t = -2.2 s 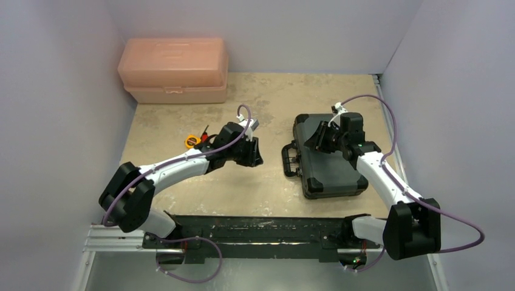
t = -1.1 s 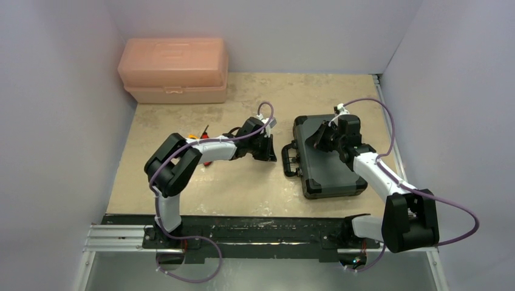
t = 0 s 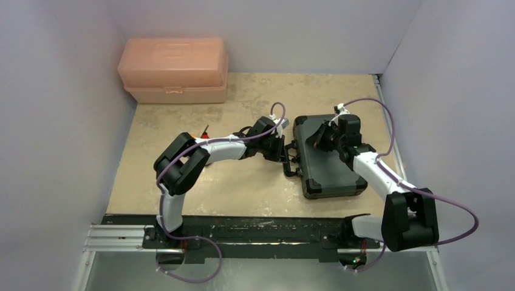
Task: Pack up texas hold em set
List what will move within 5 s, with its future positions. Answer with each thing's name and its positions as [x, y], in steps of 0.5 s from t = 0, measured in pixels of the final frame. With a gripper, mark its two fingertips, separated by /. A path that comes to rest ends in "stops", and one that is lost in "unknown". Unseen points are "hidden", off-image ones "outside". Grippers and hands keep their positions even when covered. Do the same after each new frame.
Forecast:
robot's left gripper: [288, 161]/[288, 161] [290, 159]/[290, 159] [293, 160]/[293, 160] [297, 158]/[297, 158] [297, 160]/[297, 160] [298, 160]/[298, 160] [291, 160]/[291, 160] stops

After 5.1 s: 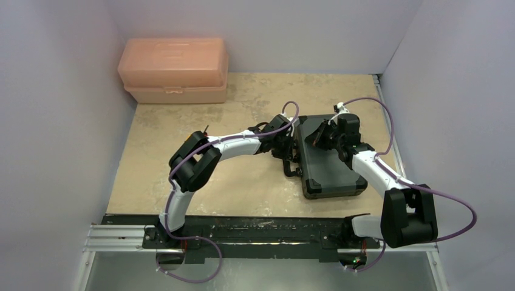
robot's left gripper: [294, 160]/[294, 160] [294, 160]/[294, 160] [295, 161]/[295, 161] [295, 161]/[295, 161] [295, 161]/[295, 161] [295, 160]/[295, 160] [292, 159]/[292, 159] [285, 151]/[288, 151] [263, 141]/[277, 145] [224, 130]/[245, 138] [188, 126]/[216, 133]
robot's right gripper: [307, 141]/[307, 141] [307, 140]/[307, 140] [307, 140]/[307, 140] [307, 140]/[307, 140] [307, 140]/[307, 140] [308, 141]/[308, 141] [311, 144]/[311, 144] [313, 145]/[316, 147] [315, 131]/[320, 133] [317, 121]/[330, 121] [320, 115]/[336, 116]

